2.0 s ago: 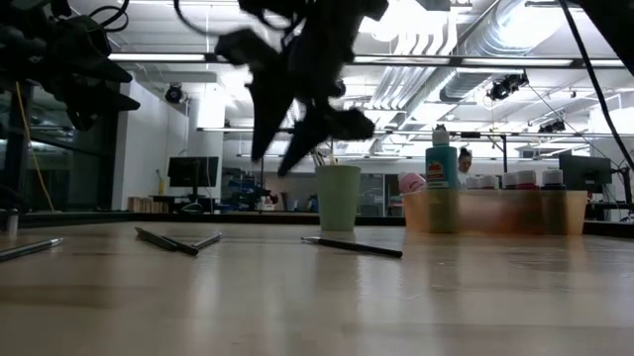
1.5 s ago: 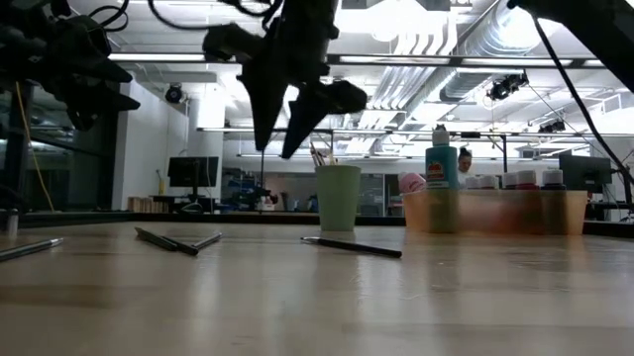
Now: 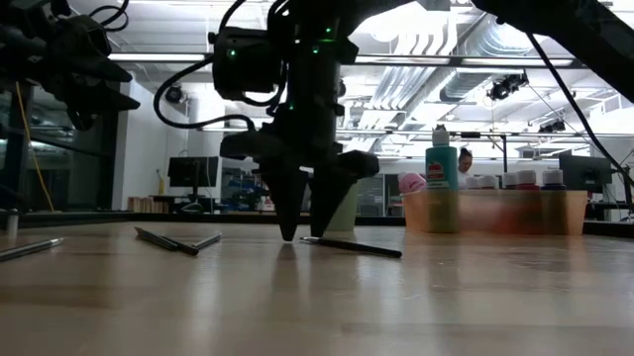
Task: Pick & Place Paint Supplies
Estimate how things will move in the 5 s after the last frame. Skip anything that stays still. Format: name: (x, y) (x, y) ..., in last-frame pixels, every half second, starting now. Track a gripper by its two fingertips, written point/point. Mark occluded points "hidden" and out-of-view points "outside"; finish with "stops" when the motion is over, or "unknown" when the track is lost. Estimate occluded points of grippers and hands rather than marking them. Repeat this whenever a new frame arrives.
thin black paintbrush: (351, 246) (351, 246) (363, 243) (320, 137) (315, 70) (327, 109) (337, 140) (337, 174) (337, 189) stops
robot's right gripper: (295, 240)/(320, 239) (302, 251)/(314, 250) (305, 252)/(305, 252) (282, 144)/(282, 144) (299, 42)/(299, 42) (323, 71)/(323, 71) (330, 104)/(330, 104) (331, 113)/(338, 117) (340, 70)/(351, 83) (425, 102)/(423, 119) (464, 96)/(457, 118)

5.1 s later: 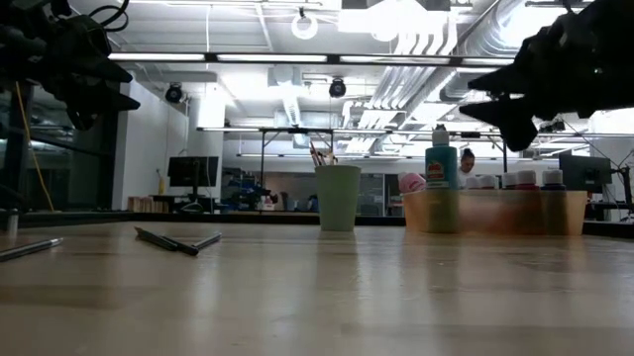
robot's left gripper: (133, 87)/(126, 61) (133, 87)/(126, 61) (133, 87)/(125, 61) (133, 87)/(126, 61) (134, 88)/(126, 61) (158, 90)/(157, 61) (200, 111)/(199, 84) (183, 126)/(178, 104) (102, 136)/(133, 124) (60, 149)/(103, 143) (31, 176)/(77, 174)
robot's right gripper: (466, 89)/(459, 110) (509, 93)/(494, 118) (504, 82)/(491, 106) stops

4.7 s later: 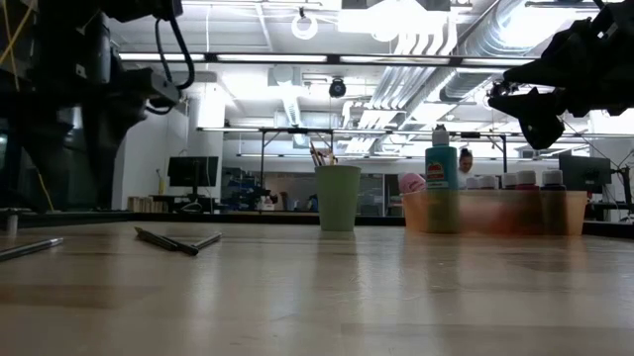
dark paintbrush with silver ferrule: (26, 249) (26, 249) (25, 249) (21, 250) (12, 246) (55, 203) (182, 103) (292, 103) (318, 123) (344, 142) (332, 187)
robot's left gripper: (55, 162)/(98, 158) (33, 191)/(81, 189) (19, 221)/(71, 222) (16, 230)/(50, 230) (30, 231)/(31, 231) (95, 183)/(95, 183) (259, 56)/(259, 56) (316, 43)/(316, 43) (352, 47)/(352, 47) (362, 90)/(362, 90) (350, 112)/(355, 108)

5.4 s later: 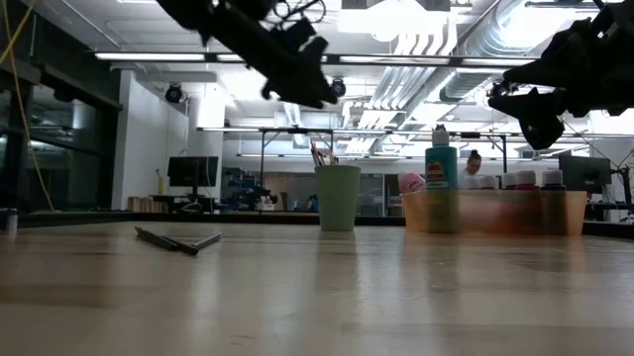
wide paintbrush with brown bristles: (156, 239) (156, 239) (156, 239) (156, 239) (156, 239) (156, 239) (139, 239) (135, 215) (188, 139) (233, 93) (286, 82)
robot's left gripper: (327, 91)/(340, 86) (220, 116)/(234, 109) (131, 161)/(157, 149) (111, 192)/(145, 180) (121, 208)/(160, 196) (120, 220)/(154, 212) (130, 216)/(134, 215) (142, 203)/(142, 203) (195, 116)/(195, 116) (250, 31)/(250, 31) (290, 10)/(290, 10)

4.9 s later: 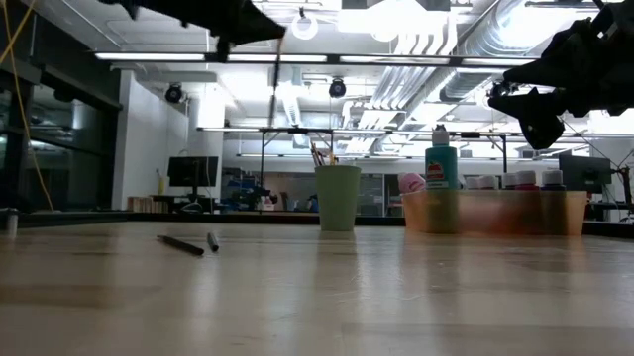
wide paintbrush with brown bristles: (275, 80) (328, 91) (341, 133) (350, 170) (352, 178) stops
robot's left gripper: (280, 16)/(280, 16) (324, 24)/(324, 24) (348, 69)/(348, 69) (344, 91)/(349, 88) (317, 87)/(327, 78) (195, 135)/(213, 128) (143, 175)/(169, 169) (165, 190)/(193, 182) (148, 192)/(180, 188) (134, 215)/(168, 213) (138, 221)/(171, 220)

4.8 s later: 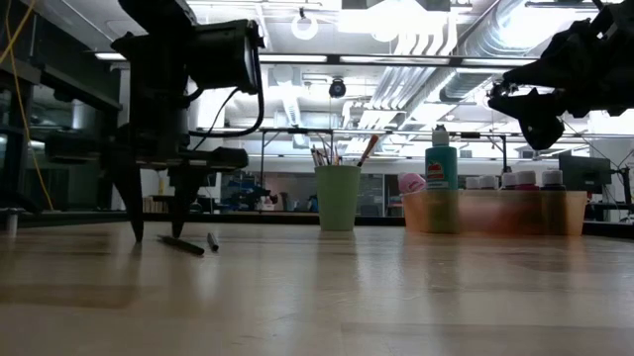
black paintbrush: (181, 244) (181, 244) (172, 240) (195, 195) (278, 113) (323, 114) (345, 138) (339, 165) (335, 188) stops
robot's left gripper: (145, 221)/(177, 220) (137, 221)/(166, 221) (149, 221)/(152, 221) (159, 205)/(159, 205) (286, 64)/(286, 64) (343, 52)/(343, 52) (357, 86)/(357, 86) (349, 106)/(349, 106) (342, 103)/(353, 99) (265, 116)/(280, 110) (219, 157)/(239, 153)

